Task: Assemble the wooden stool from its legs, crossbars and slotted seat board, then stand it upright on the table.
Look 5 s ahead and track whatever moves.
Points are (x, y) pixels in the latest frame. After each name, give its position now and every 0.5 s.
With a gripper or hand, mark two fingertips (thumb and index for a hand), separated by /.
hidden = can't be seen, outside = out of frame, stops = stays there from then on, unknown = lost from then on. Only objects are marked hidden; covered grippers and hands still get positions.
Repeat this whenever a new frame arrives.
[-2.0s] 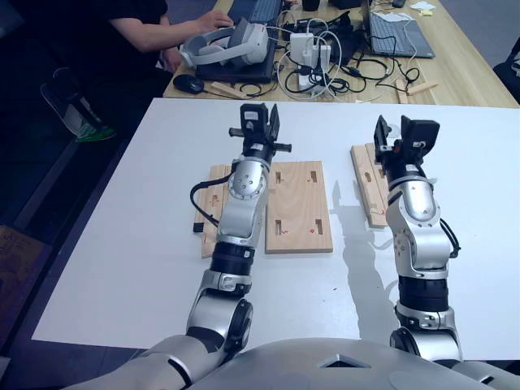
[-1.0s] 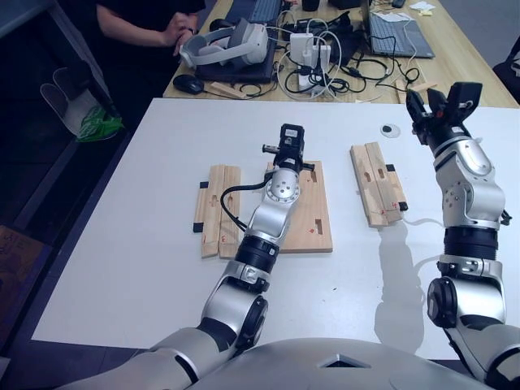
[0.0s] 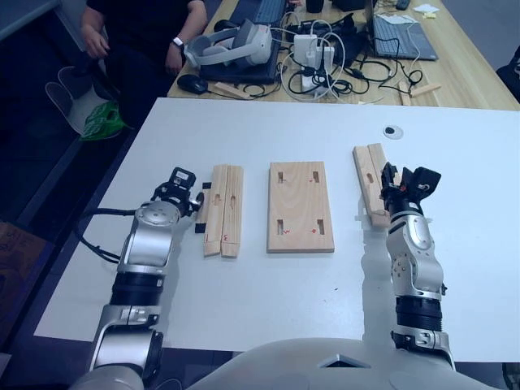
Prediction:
short wooden crossbar with black ends: (203, 207) (203, 209) (202, 210) (210, 207) (224, 162) (298, 86) (323, 121) (329, 129) (331, 127) (391, 110) (409, 151)
wooden leg marked 1: (216, 210) (222, 212) (225, 214) (228, 214) (233, 210) stops
wooden leg marked 3: (232, 211) (239, 212) (241, 214) (244, 214) (249, 213) stops
left gripper: (182, 186)/(201, 193) (192, 208)/(212, 218) (193, 214)/(213, 220) (199, 216)/(213, 219) (211, 171)/(227, 175) (277, 102)/(291, 115) (296, 131)/(306, 147) (305, 136)/(314, 153) (307, 134)/(316, 150) (253, 108)/(280, 128) (218, 136)/(249, 140)
right gripper: (388, 163)/(405, 167) (397, 159)/(415, 165) (401, 147)/(418, 154) (414, 124)/(431, 133) (414, 100)/(436, 107) (342, 70)/(355, 69) (329, 74)/(342, 77) (331, 92)/(345, 96) (334, 89)/(348, 92) (406, 74)/(429, 81) (419, 124)/(439, 126)
hand on the left: (108, 48)/(104, 56) (85, 78)/(80, 81) (95, 81)/(89, 85) (210, 17)/(218, 24) (223, 6)/(233, 9) (223, 6)/(232, 10) (222, 6)/(232, 10) (193, 41)/(197, 47) outside (180, 71)/(178, 80) (184, 68)/(182, 76)
hand on the right: (167, 66)/(171, 76) (218, 2)/(224, 5) (213, 5)/(219, 11) (216, 3)/(225, 10) outside outside outside outside outside outside outside

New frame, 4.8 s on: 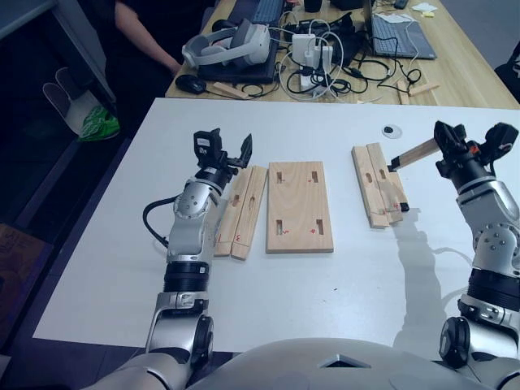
short wooden crossbar with black ends: (424, 149) (388, 152) (378, 158) (379, 161) (380, 154) (378, 162) (373, 162) (370, 162) (371, 164) (375, 167) (361, 157)
wooden leg marked 2: (369, 186) (369, 186) (369, 186) (369, 186) (369, 186) (369, 186) (364, 186) (361, 186) (362, 187) (365, 188) (350, 180)
left gripper: (219, 128)/(250, 134) (217, 147)/(248, 150) (215, 154)/(246, 156) (214, 154)/(245, 157) stops
right gripper: (438, 122)/(461, 125) (391, 127)/(406, 127) (373, 133)/(386, 133) (378, 135)/(388, 133) (379, 128)/(389, 127) (376, 136)/(387, 135) (374, 136)/(384, 135) (371, 136)/(382, 136) (370, 140)/(381, 139) (377, 144)/(388, 143) (366, 136)/(377, 136)

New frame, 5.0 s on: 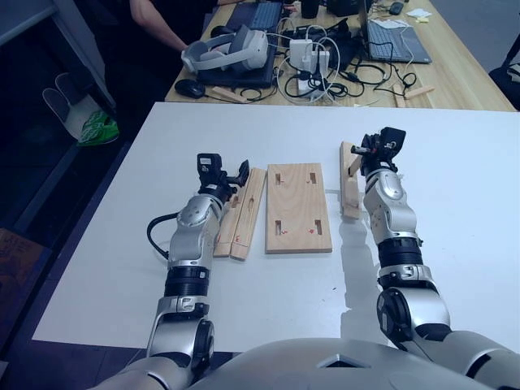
short wooden crossbar with black ends: (361, 157) (362, 153) (362, 153) (363, 153) (364, 154) (377, 163) (390, 172) (389, 175) (384, 171) (386, 153) (392, 131)
wooden leg marked 2: (350, 180) (350, 179) (350, 179) (350, 178) (350, 177) (355, 177) (360, 176) (358, 175) (353, 170) (355, 146) (357, 141)
left gripper: (216, 156)/(248, 160) (217, 156)/(248, 159) (221, 157)/(252, 160) (223, 156)/(254, 159) (224, 155)/(255, 157) (225, 156)/(256, 158) (226, 156)/(257, 158) (226, 155)/(257, 157) (226, 155)/(257, 157) (227, 155)/(258, 157) (245, 132)/(271, 124)
right gripper: (366, 136)/(377, 136) (356, 140)/(375, 139) (368, 75)/(398, 69) (358, 105)/(385, 101) (348, 134)/(372, 132) (358, 139)/(378, 137) (361, 139)/(379, 139) (351, 150)/(368, 150) (349, 149)/(364, 148) (353, 128)/(366, 127) (347, 134)/(359, 130)
hand on the right: (221, 3)/(240, 1) outside outside outside outside outside outside outside (216, 1)/(223, 3) (209, 3)/(214, 10) (208, 5)/(214, 13)

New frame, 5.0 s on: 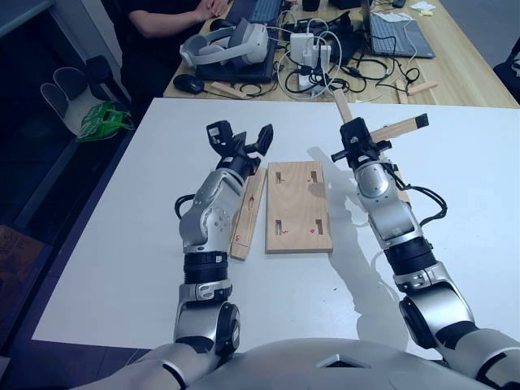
short wooden crossbar with black ends: (392, 131) (364, 129) (342, 128) (341, 128) (338, 127) (337, 119) (321, 98) (305, 78) (282, 82) (264, 119) (260, 159)
wooden leg marked 1: (233, 210) (233, 210) (233, 210) (233, 210) (233, 210) (233, 210) (233, 210) (233, 210) (224, 207) (211, 202) (211, 202)
wooden leg marked 3: (249, 213) (249, 213) (249, 213) (249, 213) (249, 213) (249, 213) (249, 213) (249, 213) (240, 209) (227, 205) (227, 205)
wooden leg marked 2: (357, 141) (334, 150) (315, 157) (317, 159) (321, 160) (316, 150) (296, 127) (276, 103) (245, 94) (221, 112) (218, 146)
slotted wooden seat board: (298, 206) (298, 206) (298, 206) (298, 206) (298, 206) (298, 206) (298, 206) (298, 206) (287, 204) (271, 200) (271, 200)
left gripper: (245, 132)/(271, 124) (261, 131)/(283, 123) (274, 131)/(291, 124) (275, 136)/(283, 130) (274, 143)/(281, 137) (269, 128)/(275, 122) (247, 99)/(253, 93) (225, 70)/(231, 63) (198, 54)/(207, 47) (185, 63)/(199, 60) (189, 100)/(204, 99)
right gripper: (347, 134)/(359, 130) (319, 144)/(328, 138) (297, 153)/(303, 144) (297, 157)/(302, 147) (298, 162)/(300, 150) (300, 162)/(303, 151) (319, 195)/(321, 187) (338, 229)/(339, 224) (334, 228)/(336, 224) (350, 188)/(356, 185) (410, 171)/(416, 172)
hand on the left: (207, 2)/(217, 8) (207, 2)/(216, 8) (206, 2)/(216, 8) (206, 2)/(216, 8) (198, 3)/(206, 8) (164, 10)/(169, 16) (157, 42)/(162, 49) (150, 73)/(154, 83) (134, 86)/(135, 97) (119, 89)/(116, 101) outside

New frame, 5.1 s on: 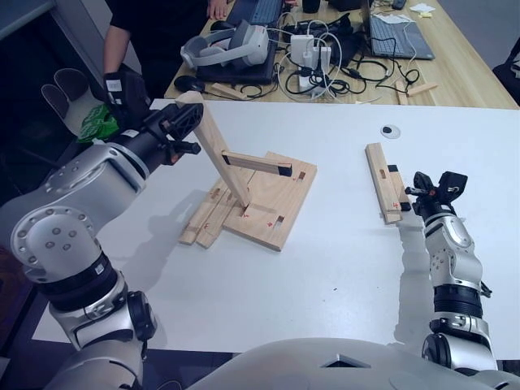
short wooden crossbar with black ends: (258, 164) (253, 164) (250, 159) (245, 169) (254, 176) (274, 173) (281, 171) (288, 169) (294, 174) (301, 180) (308, 177)
wooden leg marked 2: (216, 150) (212, 154) (209, 148) (206, 154) (215, 162) (237, 160) (243, 158) (250, 155) (256, 157) (264, 160) (271, 156)
slotted wooden seat board: (271, 200) (271, 200) (271, 200) (272, 200) (275, 201) (288, 202) (292, 198) (295, 194) (299, 189) (306, 186) (311, 185)
left gripper: (188, 105)/(202, 105) (180, 110)/(192, 111) (174, 102)/(188, 103) (173, 105)/(188, 107) (187, 114)/(201, 116) (212, 113)/(227, 113) (218, 113)/(234, 111) (224, 113)/(242, 110) (229, 123)/(249, 120) (237, 133)/(259, 131) (247, 128)/(270, 128)
right gripper: (417, 172)/(422, 174) (417, 179)/(423, 180) (423, 187)/(429, 188) (432, 190)/(437, 192) (431, 186)/(437, 188) (424, 179)/(430, 180) (414, 171)/(421, 173) (405, 163)/(412, 165) (401, 157)/(408, 159) stops
hand on the left: outside (173, 7)/(179, 13) (205, 7)/(215, 12) (213, 7)/(223, 12) (219, 8)/(230, 13) (219, 8)/(230, 12) (219, 8)/(231, 13) (220, 9)/(231, 13) (219, 9)/(230, 13) (215, 9)/(226, 15) (213, 5)/(223, 13)
hand on the right: (209, 13)/(216, 19) (208, 7)/(214, 15) (207, 7)/(212, 14) (208, 6)/(214, 13) (214, 4)/(221, 9) stops

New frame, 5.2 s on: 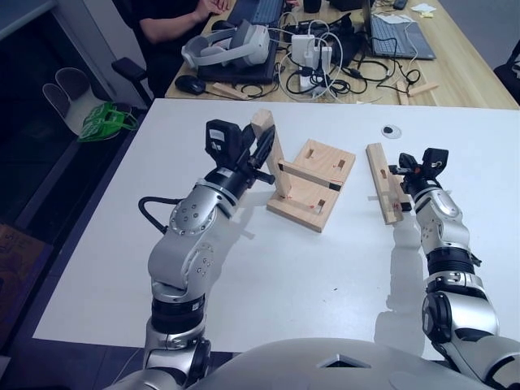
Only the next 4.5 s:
wooden leg marked 1: hidden (211, 202) (211, 202) (211, 202) (211, 202) (211, 202) (200, 200) stops
wooden leg marked 2: (273, 154) (260, 158) stops
left gripper: (250, 124)/(274, 125) (175, 42)/(223, 53) (157, 138)/(190, 146) (178, 157)/(208, 164) (179, 172)/(207, 180) (183, 189)/(208, 199) (171, 188)/(195, 201) (172, 191)/(199, 202) (178, 201)/(202, 214) (180, 201)/(203, 215)

